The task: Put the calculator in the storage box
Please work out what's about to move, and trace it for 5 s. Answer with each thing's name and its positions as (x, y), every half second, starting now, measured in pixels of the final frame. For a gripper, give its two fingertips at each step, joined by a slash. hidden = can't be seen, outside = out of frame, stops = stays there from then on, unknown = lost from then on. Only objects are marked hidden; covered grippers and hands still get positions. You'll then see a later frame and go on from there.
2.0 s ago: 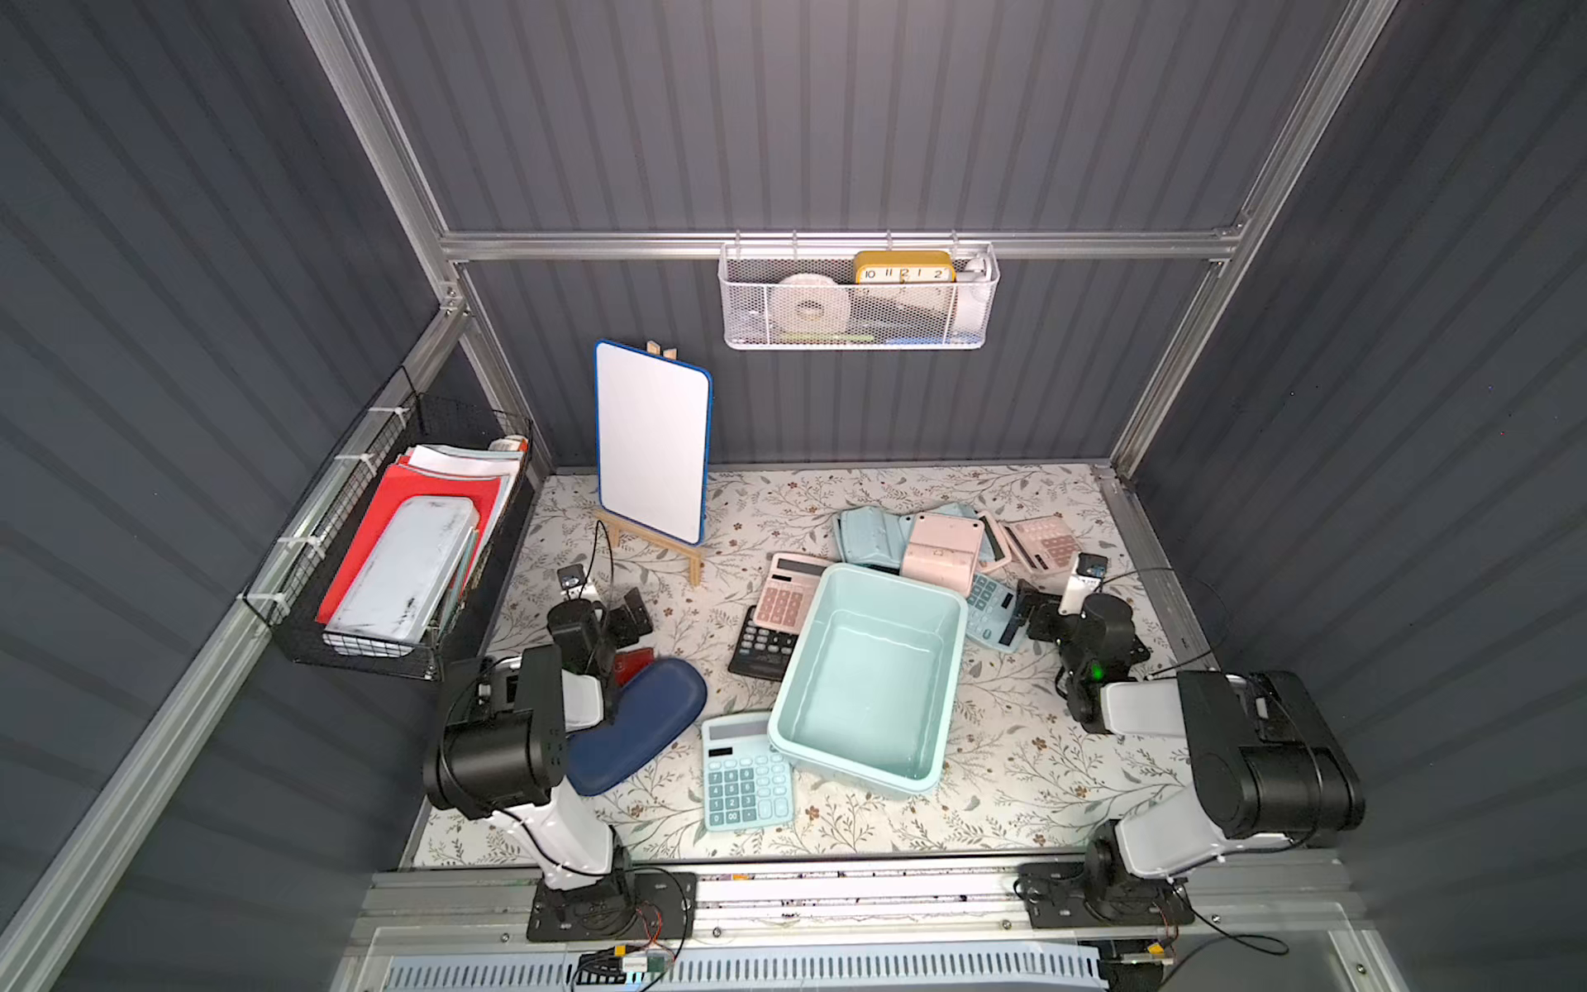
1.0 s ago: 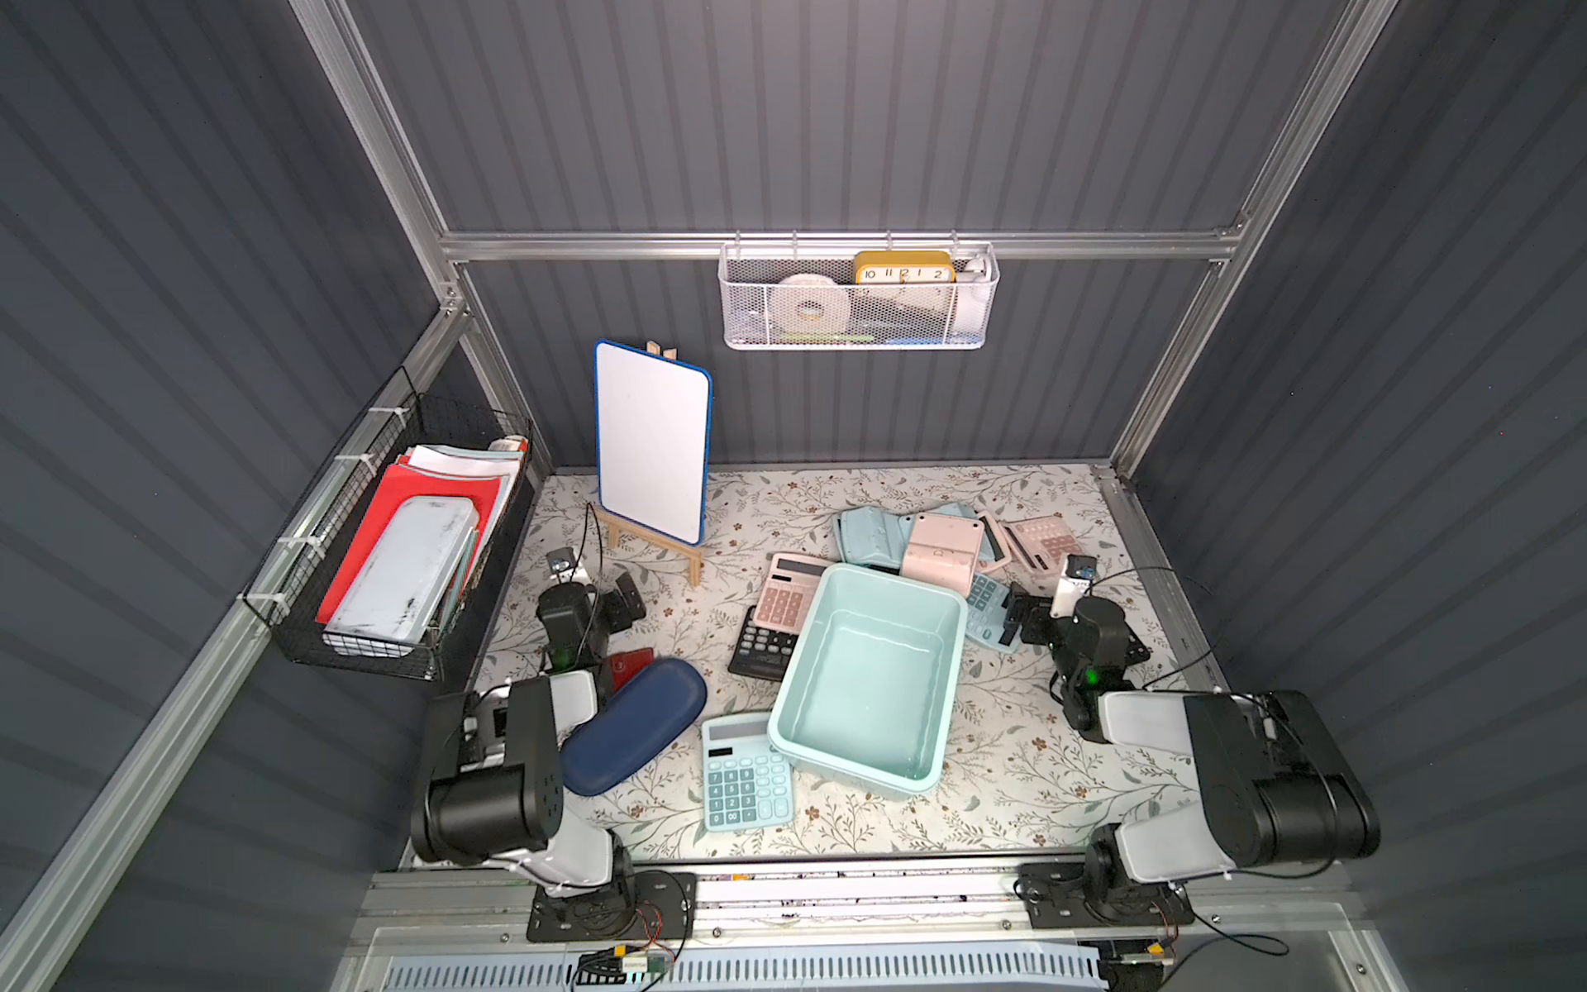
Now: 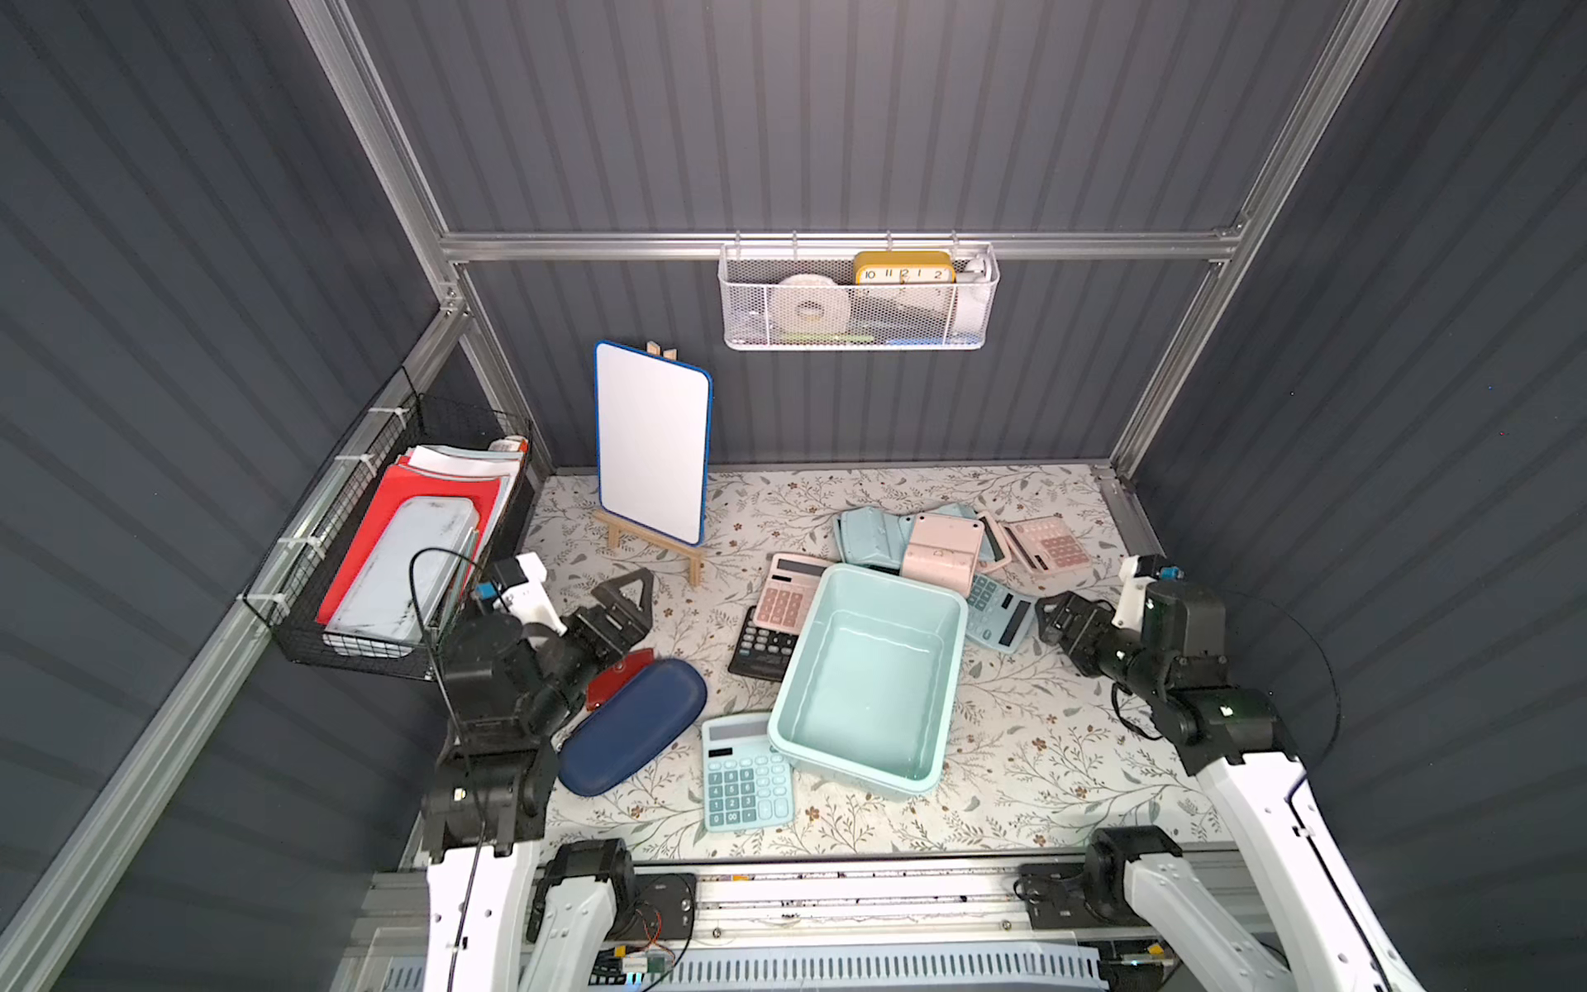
dark blue oval case: (632, 724) (634, 724) hidden hidden hidden (578, 670) stops
small red wallet: (625, 675) (625, 675) hidden hidden hidden (573, 637) stops
robot's left gripper: (599, 603)/(646, 570) (651, 697)/(679, 649) (660, 742)/(687, 688) (635, 715)/(667, 662) (609, 674)/(646, 625) (661, 727)/(698, 689) (674, 748)/(720, 710) (676, 754)/(726, 719) (650, 747)/(698, 705) (629, 723)/(674, 676) (685, 745)/(727, 713)
robot's right gripper: (1040, 606)/(1096, 630) (997, 634)/(1036, 656) (974, 648)/(1012, 670) stops

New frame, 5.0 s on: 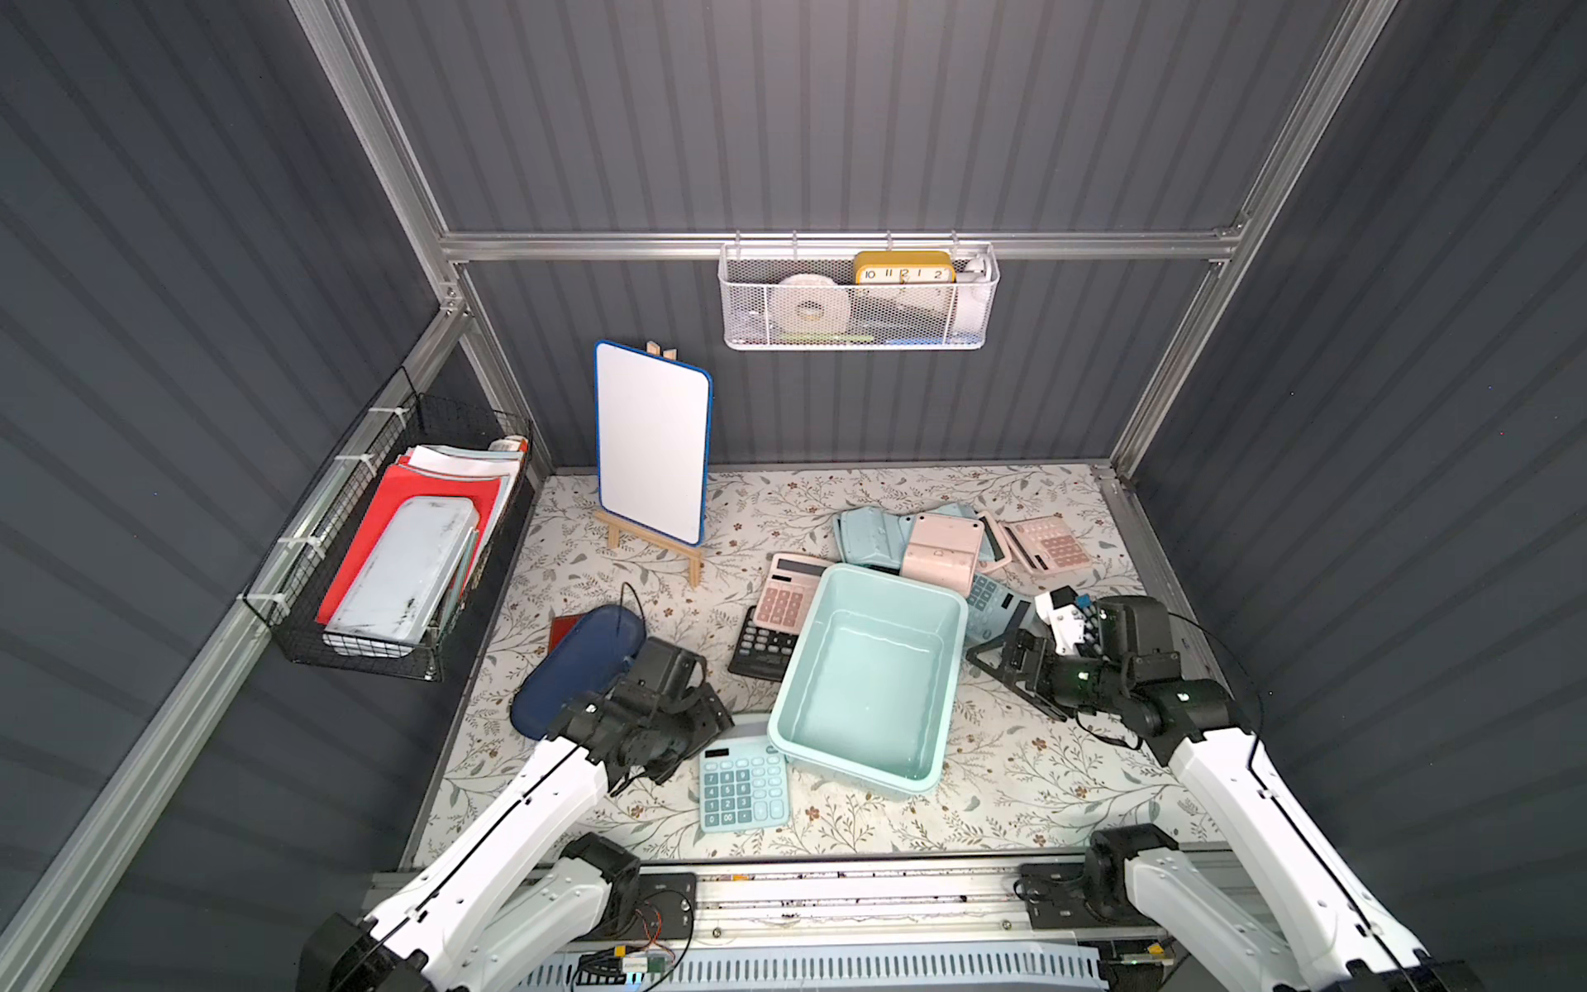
light blue calculator: (744, 771) (744, 771) (741, 769) (709, 729) (694, 707) (694, 707) (707, 692) (719, 678) (726, 673) stops
robot's left gripper: (680, 740)/(721, 708) (704, 786)/(741, 766) (710, 776)/(741, 758) (674, 736)/(703, 713) (646, 687)/(686, 652) (627, 739)/(674, 690) (665, 738)/(705, 690) (701, 719)/(740, 677) (638, 682)/(690, 639) (656, 638)/(708, 613) (678, 659)/(712, 645)

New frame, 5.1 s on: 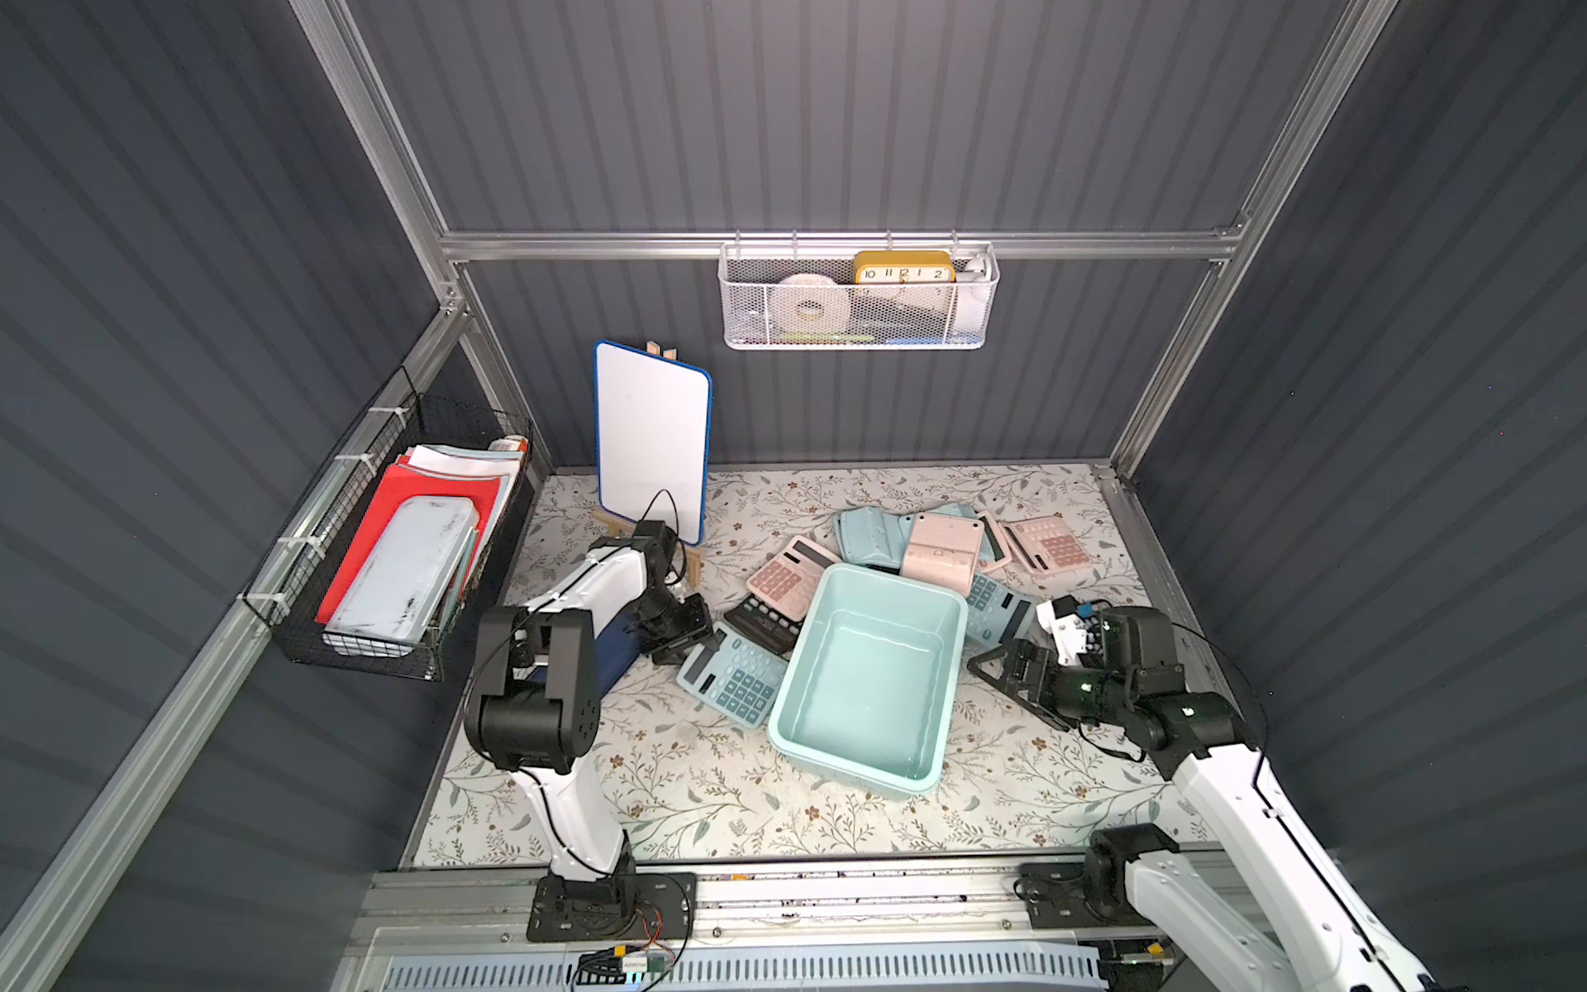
light blue calculator: (734, 677) (739, 669) (745, 661) (741, 639) (719, 573) (766, 564) (816, 607) (832, 620) (840, 625) (848, 625) (868, 635)
robot's left gripper: (680, 657)/(709, 646) (685, 649)/(704, 642) (702, 657)/(711, 653) (687, 632)/(694, 629) (665, 565)/(670, 562) (718, 574)/(722, 572) (775, 610)/(779, 609) (788, 620)/(792, 618) (788, 624)/(792, 622) (799, 626)/(803, 625) (744, 629)/(794, 606)
robot's right gripper: (970, 666)/(1005, 684) (968, 666)/(1004, 684) (968, 666)/(1004, 684) (970, 664)/(1006, 683) (977, 643)/(1008, 661) (955, 627)/(967, 637) (904, 613)/(912, 623) (885, 620)/(891, 627) (896, 623)/(914, 631) (887, 624)/(888, 626) (914, 635)/(918, 637)

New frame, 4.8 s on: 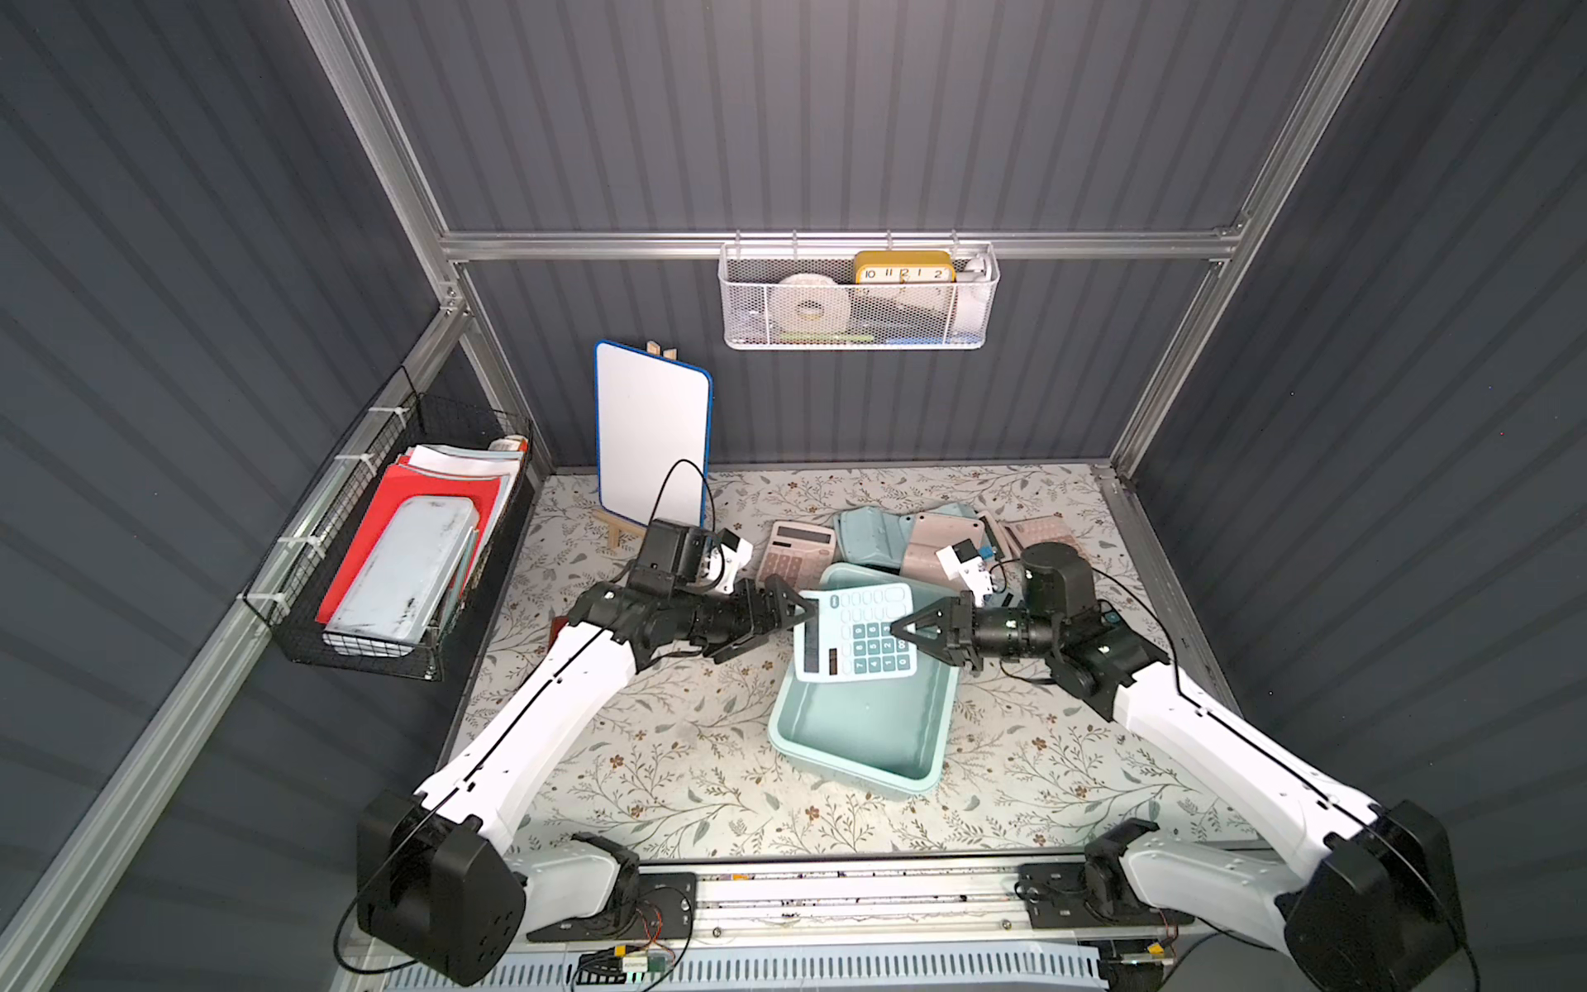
light blue calculator: (856, 632) (887, 638) (888, 652) (879, 658) (879, 657) (888, 670) stops
robot's left gripper: (765, 632)/(811, 611) (734, 650)/(784, 625) (741, 649)/(790, 623) (750, 654)/(799, 630) (744, 658)/(793, 632) (726, 665)/(775, 633) (725, 667)/(774, 633) (719, 673)/(767, 640) (730, 664)/(776, 632) stops
robot's right gripper: (893, 628)/(895, 629) (931, 642)/(936, 645) (902, 633)/(907, 636) (886, 638)/(891, 641) (886, 634)/(899, 640) (886, 620)/(913, 631) (881, 622)/(910, 632) (852, 650)/(873, 653) (867, 670)/(888, 670) (845, 656)/(867, 654) (865, 678)/(887, 675)

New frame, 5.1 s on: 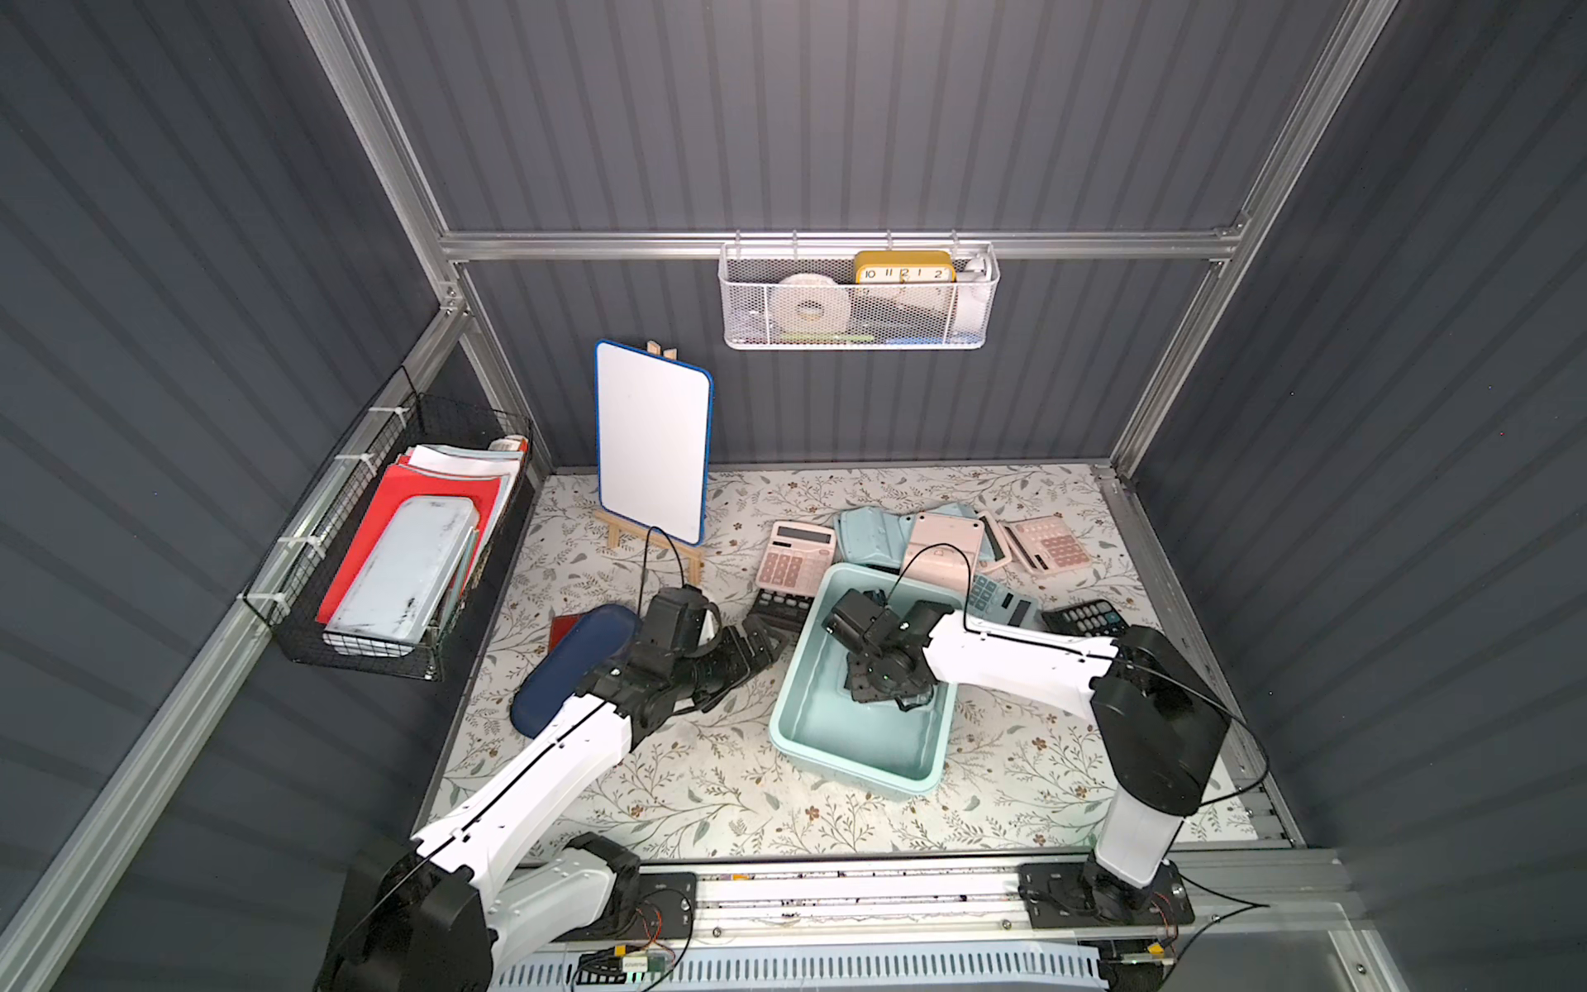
black calculator: (784, 600) (784, 600) (784, 600) (784, 600) (784, 600) (783, 601) (780, 606) (759, 596) (757, 588) (795, 615) (825, 645)
robot's left gripper: (736, 669)/(780, 637) (738, 669)/(783, 638) (734, 653)/(779, 623) (710, 642)/(759, 610) (740, 621)/(769, 591) (754, 621)/(767, 601) (751, 611)/(754, 608) (712, 596)/(715, 592) (701, 574)/(705, 572) (741, 604)/(745, 602) (773, 629)/(776, 628)
robot's right gripper: (860, 677)/(881, 674) (841, 656)/(861, 652) (891, 630)/(920, 627) (956, 635)/(986, 637) (956, 643)/(984, 646) (951, 642)/(978, 646) (954, 644)/(982, 648) (948, 645)/(978, 648) (921, 641)/(957, 644) (900, 630)/(931, 632) (878, 629)/(894, 634)

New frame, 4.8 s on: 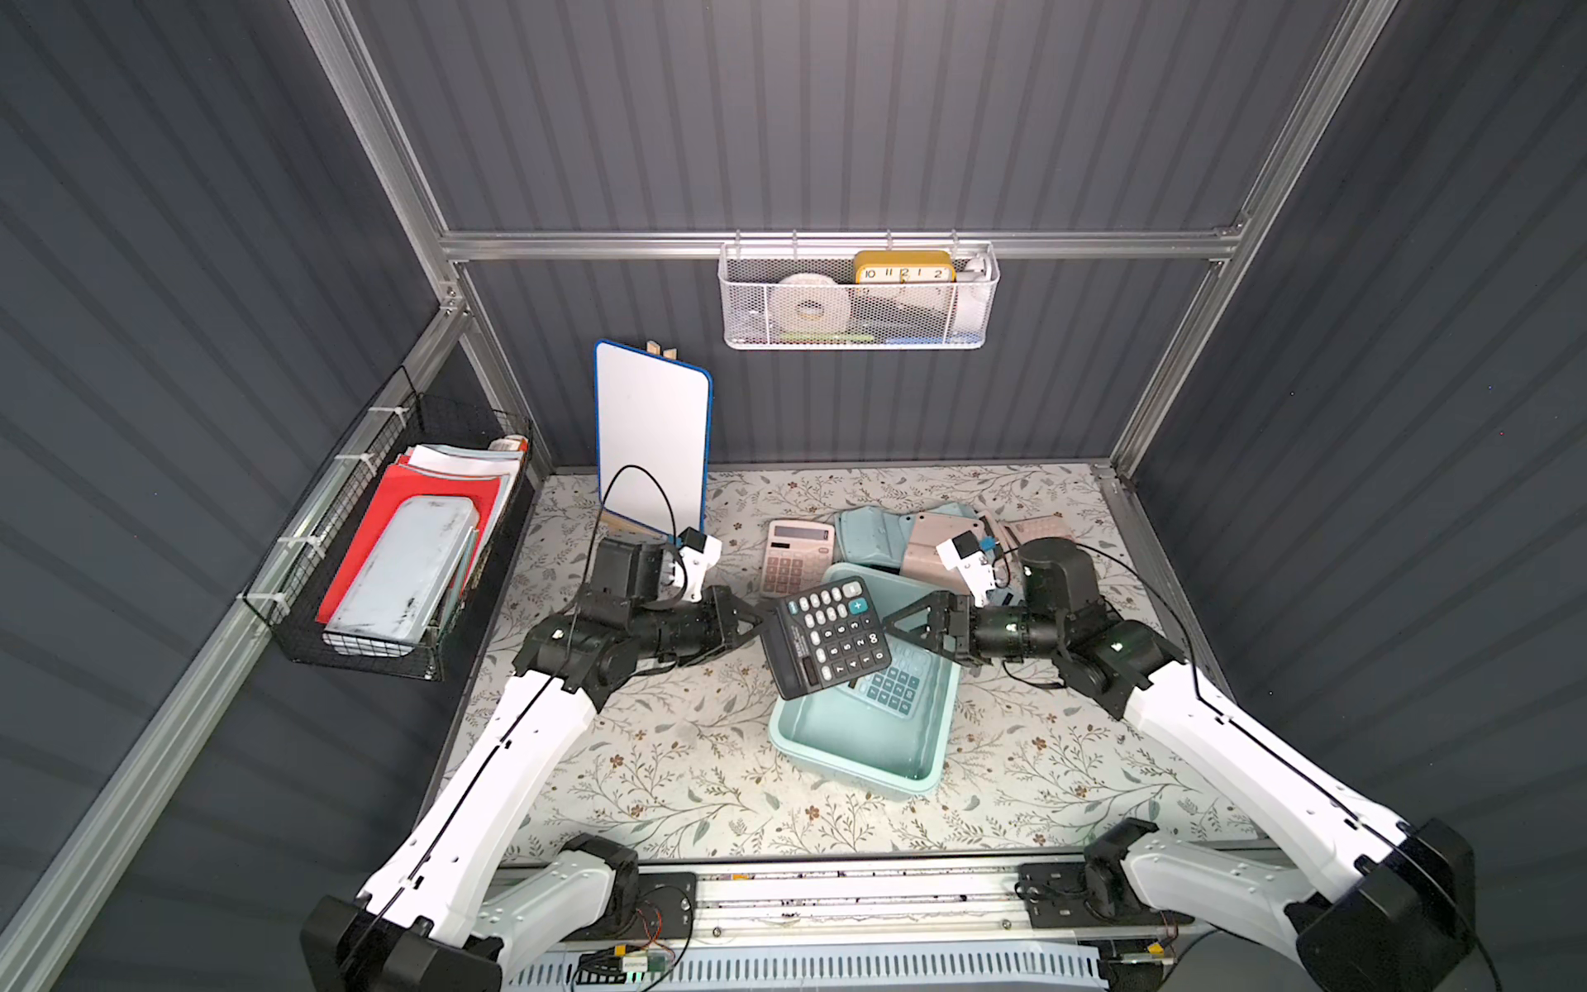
black calculator: (823, 637) (829, 660) (840, 668) (860, 717) stops
robot's left gripper: (765, 619)/(769, 618) (772, 638)/(776, 636) (780, 640)/(784, 638) (764, 638)/(788, 626) (732, 633)/(767, 616) (719, 620)/(771, 597) (724, 611)/(777, 584) (739, 628)/(792, 599) (749, 629)/(802, 599) stops
robot's right gripper: (885, 626)/(908, 630) (872, 638)/(883, 645) (864, 655)/(866, 656) (873, 654)/(873, 654) (900, 664)/(904, 665) (918, 639)/(940, 643) (873, 637)/(895, 647) (847, 631)/(867, 634) (857, 638)/(869, 635) (863, 671)/(872, 667) (874, 686)/(882, 682)

